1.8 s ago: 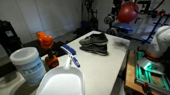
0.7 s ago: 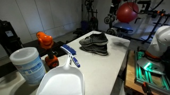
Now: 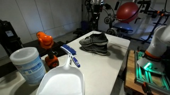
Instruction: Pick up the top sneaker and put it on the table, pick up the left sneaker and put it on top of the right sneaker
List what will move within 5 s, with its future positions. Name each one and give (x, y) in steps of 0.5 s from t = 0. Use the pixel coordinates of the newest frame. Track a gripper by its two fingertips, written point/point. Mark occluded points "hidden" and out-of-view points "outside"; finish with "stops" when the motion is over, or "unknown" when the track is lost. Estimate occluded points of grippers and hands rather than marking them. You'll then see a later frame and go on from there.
dark gray sneaker: (94, 40) (94, 40) (94, 40) (94, 40) (94, 40) (94, 40) (94, 39) (94, 38) (96, 33) (97, 32) (99, 35)
gripper: (96, 24)/(94, 26) (96, 24)/(94, 26) (100, 27)/(98, 29) (99, 30)/(98, 32) (100, 32)/(98, 35) (101, 34)/(100, 36) (101, 34)/(101, 35) (101, 34)/(101, 34) (103, 27)/(103, 28) (104, 27)/(104, 28) (105, 29)/(105, 30)

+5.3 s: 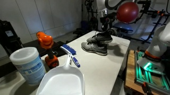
dark gray sneaker: (100, 38) (99, 40) (98, 41) stops
gripper: (106, 33)/(106, 33) (104, 37)/(103, 37) (105, 39)/(105, 39) (105, 37)/(103, 39) (108, 34)/(103, 37) (108, 37)/(103, 40) (107, 38)/(103, 41) (108, 40)/(103, 43) (108, 41)/(103, 45) (107, 43)/(103, 45) (106, 45)/(105, 45)

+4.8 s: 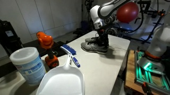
gray striped sneaker: (94, 48) (93, 48) (90, 42) (94, 38) (101, 35) (103, 34) (105, 33) (106, 31) (103, 31) (100, 32) (99, 34)
gripper: (107, 44)/(105, 46) (105, 44)/(104, 45) (103, 40)/(103, 40) (105, 38)/(105, 38) (116, 32)/(115, 32) (116, 32)/(115, 32) (118, 31)/(117, 31) (118, 28)/(117, 29) (115, 28)/(114, 28) (111, 29)/(111, 29) (110, 31)/(109, 31)

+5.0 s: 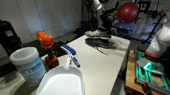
gray striped sneaker: (99, 34) (98, 34) (98, 35) (98, 36) (98, 36) (98, 37) (97, 37) (97, 41) (98, 49) (99, 48) (100, 48)
gripper: (110, 31)/(109, 31) (109, 31)/(108, 31) (109, 31)/(108, 32) (110, 30)/(107, 32) (110, 29)/(106, 32) (110, 28)/(106, 32) (110, 28)/(105, 31) (109, 26)/(104, 29) (109, 27)/(103, 29) (108, 26)/(102, 27) (107, 30)/(103, 34)

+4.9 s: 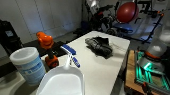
gripper: (107, 28)/(102, 31) (107, 31)/(103, 36) (108, 33)/(103, 40) (106, 38)/(102, 47) (101, 40)/(97, 48) (101, 43)/(97, 51) (104, 42)/(102, 51) (104, 43)/(102, 52) (105, 45)/(103, 53) (106, 46)/(105, 51) (106, 46)/(106, 49)

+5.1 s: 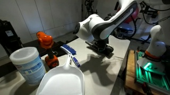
gray striped sneaker: (100, 47) (100, 47) (99, 47) (100, 47) (101, 48) (101, 48) (102, 47) (102, 46) (103, 41) (104, 36) (105, 32)
gripper: (106, 46)/(105, 49) (106, 45)/(105, 47) (106, 45)/(105, 46) (108, 44)/(108, 46) (111, 46)/(110, 50) (112, 47)/(111, 49) (113, 45)/(113, 46) (113, 45)/(112, 46) (114, 39)/(113, 40) (115, 36)/(114, 37) (115, 35)/(115, 35)

